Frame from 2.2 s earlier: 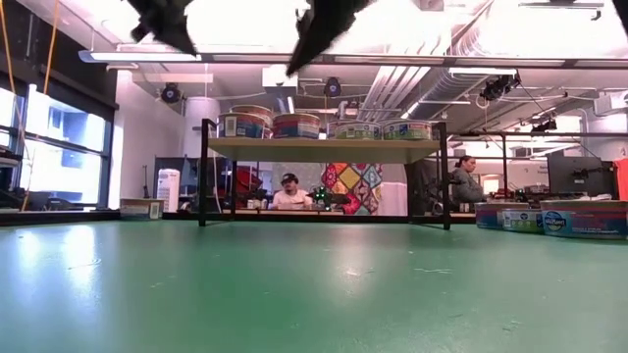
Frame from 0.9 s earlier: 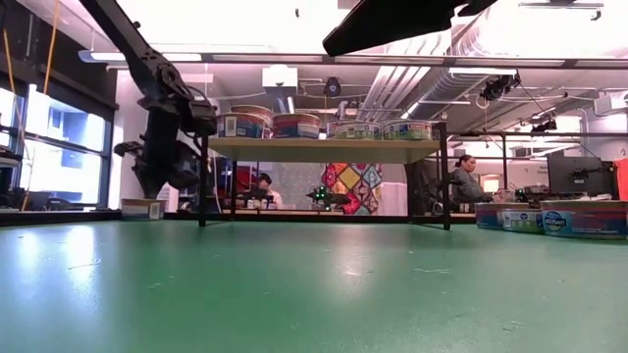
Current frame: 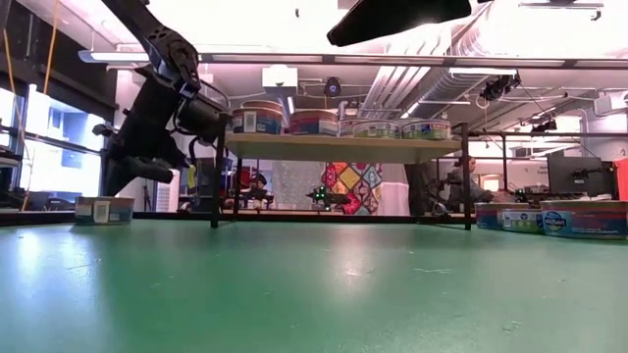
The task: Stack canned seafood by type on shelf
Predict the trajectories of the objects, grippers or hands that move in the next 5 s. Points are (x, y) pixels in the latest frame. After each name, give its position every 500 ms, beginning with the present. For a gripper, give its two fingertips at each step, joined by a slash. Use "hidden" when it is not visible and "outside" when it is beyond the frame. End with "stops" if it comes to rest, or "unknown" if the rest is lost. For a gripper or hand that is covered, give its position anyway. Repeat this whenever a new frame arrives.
blue and pink salmon can: (104, 211) (77, 211) (77, 211) (108, 214) (149, 219) (166, 221) (172, 221) (201, 220) (208, 219) (234, 219) (242, 218)
robot's left gripper: (106, 198)/(106, 198) (58, 198)/(58, 198) (57, 201)/(57, 201) (77, 209)/(77, 209) (239, 8)/(239, 8) (164, 16)/(164, 16) (32, 148)/(32, 148) (166, 245)/(166, 245) (160, 251)/(160, 251) (126, 242)/(126, 242) (191, 226)/(191, 226)
robot's right gripper: (338, 37)/(333, 39) (344, 47)/(338, 47) (340, 40)/(335, 42) (421, 11)/(404, 16) (475, 82)/(455, 81) (460, 122)/(429, 144) (283, 185)/(277, 188) (221, 229)/(223, 221) (228, 230)/(232, 223) (273, 235)/(269, 229) (262, 248)/(264, 242)

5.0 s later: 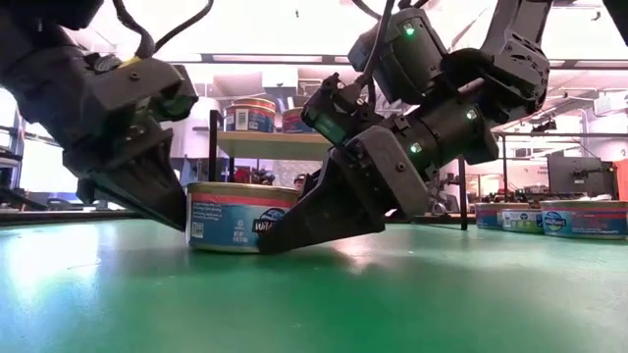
blue and pink salmon can: (242, 218) (243, 205) (259, 167) (281, 121) (297, 98) (300, 102) (303, 111) (302, 114) stops
robot's left gripper: (191, 226)/(191, 226) (209, 221)/(209, 221) (139, 231)/(139, 231) (200, 109)/(200, 109) outside (300, 52)/(300, 52) (304, 98)/(304, 98) (307, 105)/(307, 105) (306, 106)/(306, 106) (302, 86)/(302, 86) (312, 40)/(312, 40)
robot's right gripper: (262, 248)/(264, 242) (243, 213)/(252, 221) (259, 230)/(276, 232) (288, 103)/(299, 122) (304, 59)/(319, 68) (293, 106)/(308, 112) (297, 117)/(311, 121) (300, 119)/(315, 124) (312, 102)/(327, 107) (348, 55)/(357, 61) (502, 72)/(475, 80)

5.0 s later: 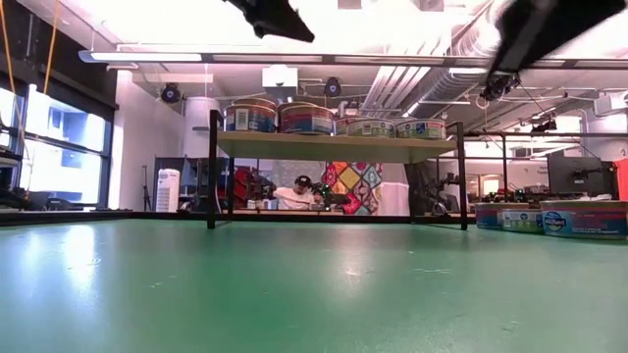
green light tuna can: hidden hidden hidden (412, 226) (403, 226) (399, 226) (402, 226) (407, 223) (423, 206) (416, 123) (420, 89)
robot's left gripper: (312, 40)/(312, 40) (393, 33)/(393, 33) (421, 59)/(421, 59) (364, 140)/(364, 140) (323, 223)/(323, 223) (359, 238)/(359, 238) (333, 236)/(333, 236) (329, 222)/(329, 222) (326, 224)/(326, 224) (288, 147)/(288, 147) (348, 24)/(348, 24)
robot's right gripper: (502, 72)/(475, 80) outside outside (573, 145)/(557, 150) (441, 216)/(440, 208) (408, 228)/(400, 220) (422, 242)/(412, 233) (433, 239)/(420, 232) (446, 213)/(433, 214) (423, 80)/(412, 110) (425, 66)/(439, 74)

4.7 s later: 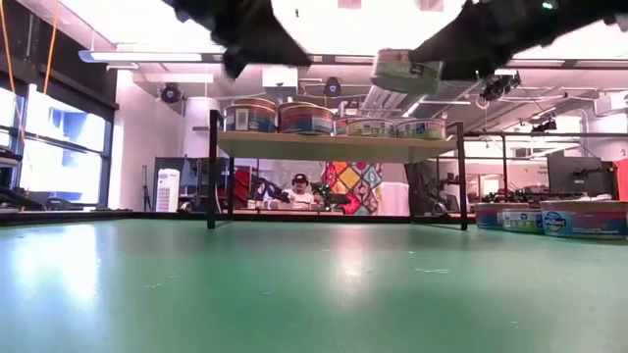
green light tuna can: (406, 72) (429, 100) (421, 108) (417, 110) (422, 109) stops
blue and pink salmon can: (586, 219) (586, 219) (586, 219) (586, 219) (586, 219) (586, 219) (586, 219) (586, 219) (586, 219) (562, 219) (522, 219)
robot's left gripper: (308, 71)/(308, 71) (382, 27)/(382, 27) (404, 62)/(404, 62) (417, 82)/(417, 82) (421, 96)/(421, 96) (414, 111)/(414, 111) (412, 114)/(412, 114) (431, 56)/(431, 56) (379, 15)/(379, 15) (329, 73)/(329, 73) (266, 98)/(266, 98)
robot's right gripper: (410, 57)/(415, 77) (423, 89)/(439, 95) (419, 98)/(430, 112) (412, 105)/(426, 115) (416, 105)/(430, 115) (419, 106)/(433, 116) (429, 88)/(441, 101) (454, 93)/(464, 104) (523, 149)/(531, 157) (568, 185)/(572, 185) (552, 211)/(553, 210)

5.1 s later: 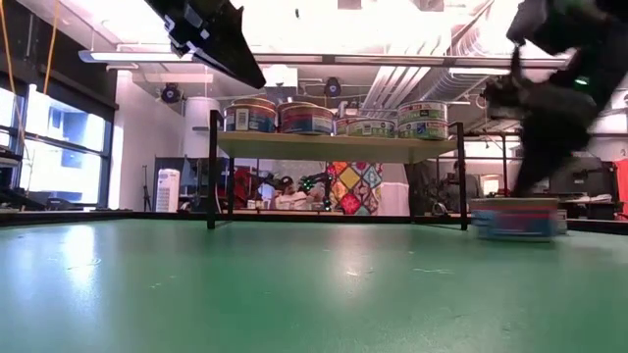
blue and pink salmon can: (514, 219) (432, 220) (432, 220) (432, 220) (431, 220) (430, 220) (425, 219) (403, 219) (403, 219) (408, 219) (415, 217)
robot's left gripper: (263, 87)/(263, 87) (248, 120)/(248, 120) (275, 101)/(275, 101) (284, 109)/(284, 109) (283, 98)/(283, 98) (316, 143)/(316, 143) (319, 175)/(319, 175) (309, 210)/(309, 210) (322, 209)/(322, 209) (375, 221)/(375, 221) (362, 215)/(362, 215)
robot's right gripper: (518, 203)/(518, 203) (450, 101)/(449, 103) (516, 135)/(515, 136) (545, 193)/(535, 196) (580, 265)/(533, 255) (549, 256)/(504, 239) (522, 254)/(479, 251) (478, 247)/(445, 235) (457, 250)/(443, 242) (433, 239)/(415, 235) (440, 240)/(423, 240)

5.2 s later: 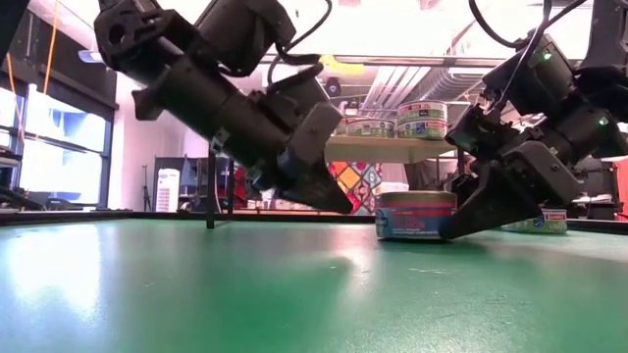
blue and pink salmon can: (416, 216) (403, 218) (395, 218) (387, 218) (382, 212) (334, 102) (309, 76) (309, 92) (310, 96) stops
robot's left gripper: (348, 211)/(348, 211) (347, 208)/(347, 208) (347, 209)/(347, 209) (351, 201)/(351, 201) (321, 191)/(321, 191) (270, 73)/(270, 73) (301, 10)/(301, 10) (309, 84)/(309, 84) (312, 101)/(312, 101) (310, 108)/(310, 108) (307, 109)/(307, 109)
robot's right gripper: (445, 240)/(427, 241) (434, 246)/(418, 242) (416, 239)/(402, 228) (400, 226)/(387, 216) (390, 224)/(382, 219) (340, 113)/(343, 126) (304, 76)/(316, 83) (305, 96)/(317, 105) (309, 93)/(322, 101) (323, 71)/(336, 80) outside/(391, 11)

